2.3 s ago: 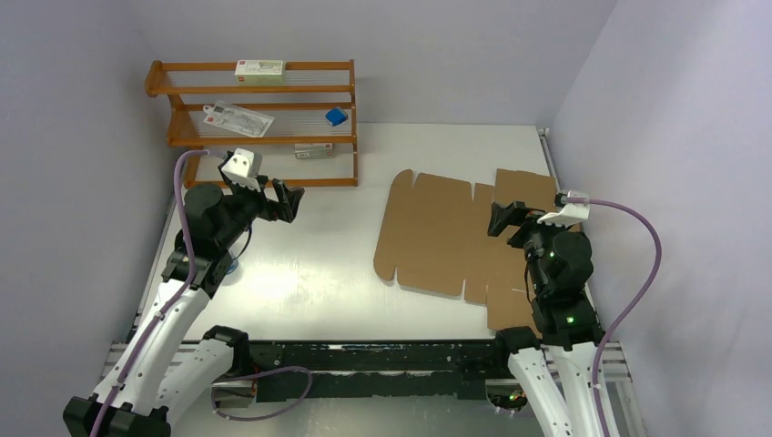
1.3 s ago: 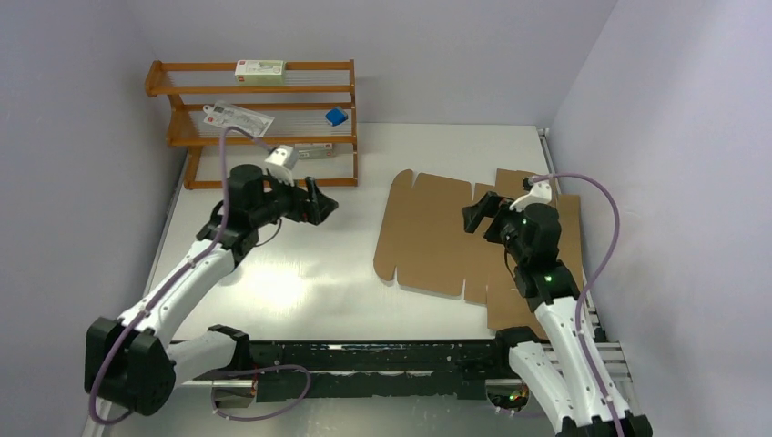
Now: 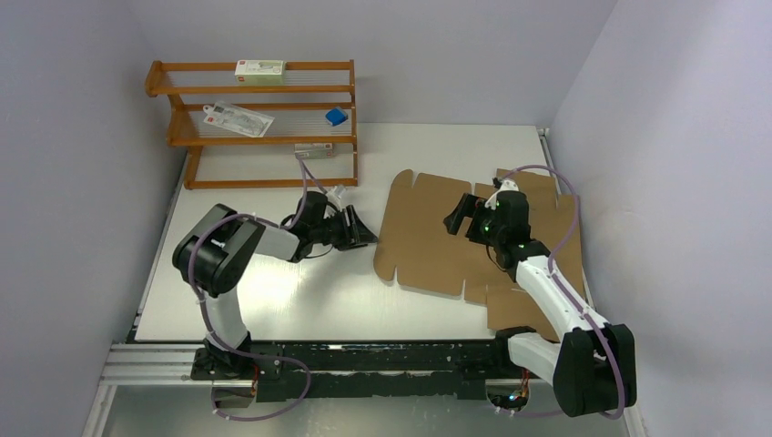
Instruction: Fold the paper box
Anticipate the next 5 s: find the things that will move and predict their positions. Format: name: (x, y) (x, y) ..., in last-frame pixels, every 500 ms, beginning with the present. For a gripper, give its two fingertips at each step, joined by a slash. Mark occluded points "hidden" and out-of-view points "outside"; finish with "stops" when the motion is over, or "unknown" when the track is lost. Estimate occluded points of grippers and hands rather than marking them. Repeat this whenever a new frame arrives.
brown cardboard box blank: (479, 245) (479, 245) (478, 245) (464, 241) (443, 239) (433, 249) (432, 258) (432, 260) (432, 260) (431, 257) (422, 244)
robot's left gripper: (368, 243)/(378, 240) (374, 244)/(383, 241) (381, 245)/(386, 242) (366, 249)/(366, 249) (348, 242)/(348, 242) (339, 268)/(339, 268) (330, 288)/(335, 286) (324, 252)/(344, 253) (351, 220)/(372, 225) (348, 242)/(369, 248) (350, 264)/(369, 270)
robot's right gripper: (445, 220)/(474, 227) (442, 220)/(470, 226) (442, 221)/(470, 227) (440, 220)/(468, 225) (447, 218)/(475, 227) (451, 217)/(479, 229) (432, 201)/(458, 213) (437, 190)/(466, 200) (486, 234)/(515, 253) (479, 237)/(505, 256) (457, 196)/(482, 213)

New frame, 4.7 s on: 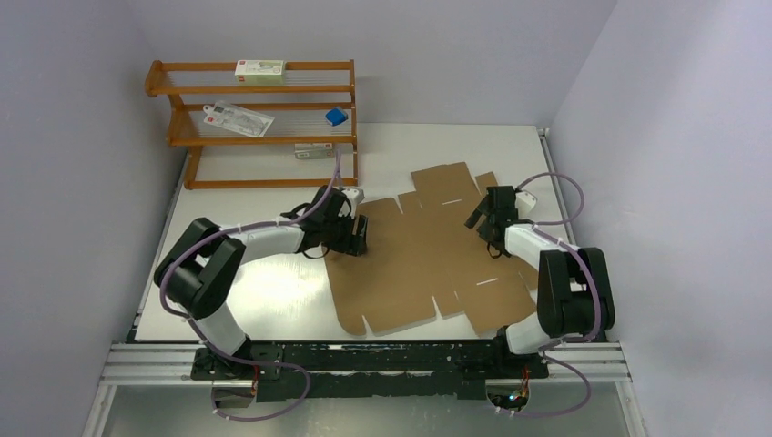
brown cardboard box blank: (431, 255) (417, 238) (417, 238) (417, 238) (418, 239) (423, 244) stops
robot's left gripper: (347, 246)/(367, 251) (356, 275)/(375, 282) (346, 238)/(371, 246) (333, 225)/(356, 229) (333, 231)/(355, 235) (342, 258)/(363, 263) (334, 253)/(360, 258) (333, 233)/(358, 237) (345, 241)/(365, 244) (337, 230)/(360, 234) (342, 237)/(358, 238)
robot's right gripper: (474, 225)/(500, 244) (445, 184)/(470, 199) (442, 186)/(469, 197) (455, 215)/(484, 228) (449, 219)/(478, 231) (448, 218)/(476, 229) (455, 217)/(484, 229) (469, 224)/(499, 239) (464, 229)/(493, 244) (457, 224)/(485, 238) (454, 222)/(482, 235)

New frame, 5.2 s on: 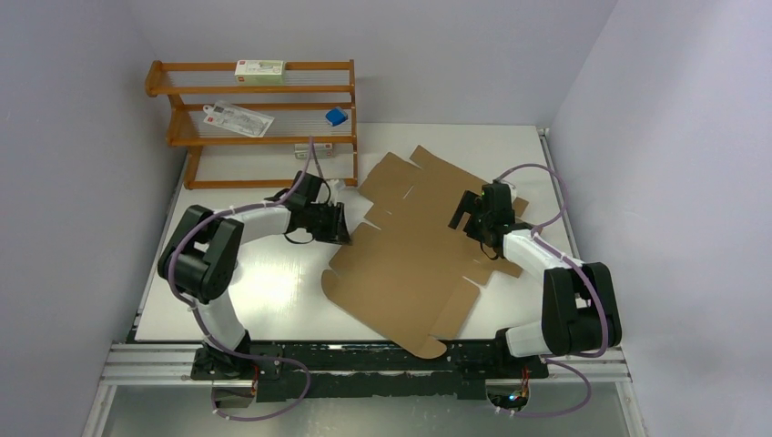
brown cardboard box blank: (426, 249) (427, 251) (427, 251) (427, 251) (427, 251) (427, 251) (427, 251) (427, 251) (427, 258) (403, 264) (392, 263)
small blue block: (335, 116) (335, 116) (335, 116) (335, 116) (335, 112) (335, 102) stops
small grey-white carton: (314, 150) (314, 150) (314, 150) (314, 150) (314, 145) (313, 137) stops
robot's left gripper: (345, 242)/(351, 242) (341, 260)/(344, 259) (319, 228)/(336, 224) (297, 209)/(321, 202) (296, 189)/(322, 183) (295, 175)/(322, 168) (332, 195)/(356, 191) (358, 186)/(375, 185) (364, 195)/(365, 195) (331, 214)/(332, 214) (299, 221)/(301, 220)
robot's right gripper: (452, 221)/(481, 234) (451, 219)/(478, 232) (446, 216)/(474, 228) (444, 215)/(472, 225) (443, 213)/(471, 223) (443, 195)/(471, 205) (440, 195)/(467, 205) (438, 200)/(465, 210) (435, 199)/(462, 208) (410, 188)/(437, 192) (394, 184)/(421, 186)

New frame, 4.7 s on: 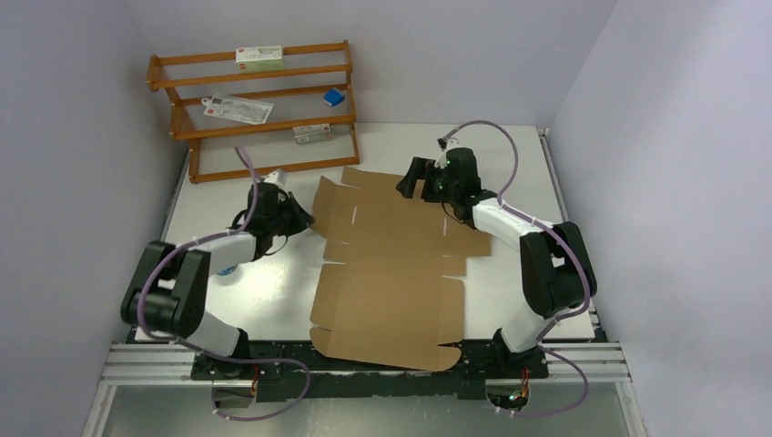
brown cardboard box blank: (393, 267) (391, 261) (390, 258) (390, 258) (390, 258) (390, 259) (387, 267) (383, 271) (379, 274) stops
robot's left gripper: (312, 219)/(313, 219) (295, 229)/(303, 226) (291, 209)/(312, 201) (313, 187)/(329, 182) (317, 185)/(327, 181) (329, 177)/(331, 176) (336, 183)/(336, 183) (341, 172)/(341, 172) (342, 174)/(343, 174) (340, 175)/(344, 176) (315, 197)/(328, 196)
robot's right gripper: (398, 186)/(425, 189) (394, 182)/(421, 183) (396, 178)/(422, 178) (394, 190)/(418, 191) (393, 190)/(417, 190) (389, 190)/(412, 187) (380, 174)/(399, 159) (385, 184)/(399, 165) (393, 186)/(398, 177) stops

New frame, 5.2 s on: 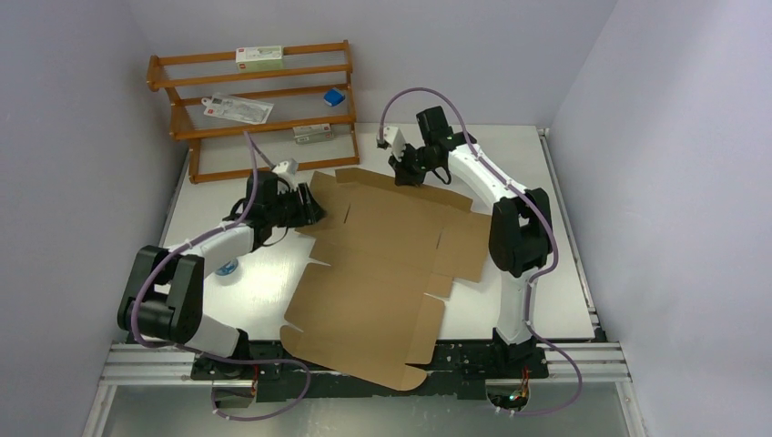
brown cardboard box blank: (379, 275) (382, 275) (387, 273) (392, 273) (393, 269) (393, 263) (390, 263) (390, 265) (387, 282) stops
robot's left gripper: (314, 215)/(327, 213) (311, 242)/(325, 239) (320, 250)/(331, 249) (335, 252)/(343, 252) (342, 249)/(352, 250) (339, 245)/(354, 246) (317, 197)/(333, 198) (321, 174)/(330, 174) (328, 184)/(337, 183) (309, 202)/(329, 201) (301, 225)/(325, 225)
robot's right gripper: (396, 184)/(396, 183) (396, 184)/(397, 183) (395, 182)/(396, 181) (396, 182)/(396, 181) (397, 179)/(397, 176) (393, 173)/(394, 170) (393, 175)/(393, 172) (388, 176)/(389, 174) (385, 176)/(386, 173) (402, 181)/(408, 158) (402, 201)/(408, 181)

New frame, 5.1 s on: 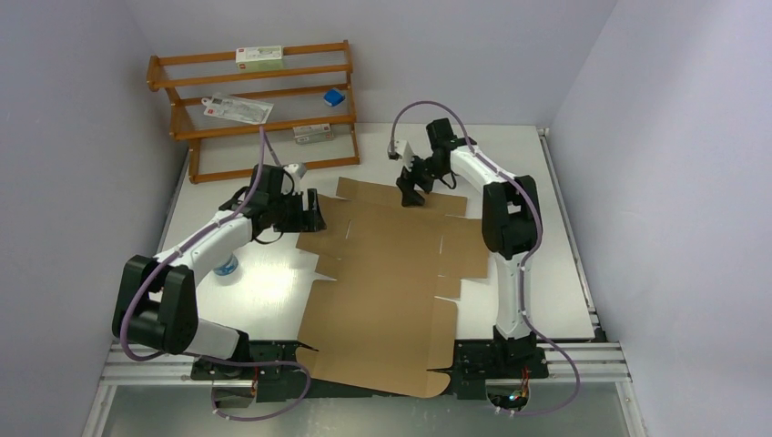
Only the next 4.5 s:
brown cardboard box blank: (387, 282) (387, 282) (388, 282) (390, 273) (392, 263) (393, 259) (393, 261) (391, 263) (386, 266) (385, 267)
robot's left gripper: (301, 226)/(325, 226) (300, 226)/(324, 226) (295, 215)/(319, 215) (290, 200)/(314, 199) (296, 202)/(313, 201) (311, 196)/(321, 198) (315, 196)/(319, 198) (313, 212)/(317, 213) (298, 219)/(314, 222) (289, 195)/(307, 202)
robot's right gripper: (402, 205)/(408, 185) (402, 206)/(404, 195) (407, 197)/(407, 197) (410, 175)/(410, 175) (410, 174)/(410, 174) (408, 174)/(408, 174) (406, 175)/(406, 175) (399, 181)/(399, 181) (397, 191)/(397, 190) (398, 192)/(398, 192)

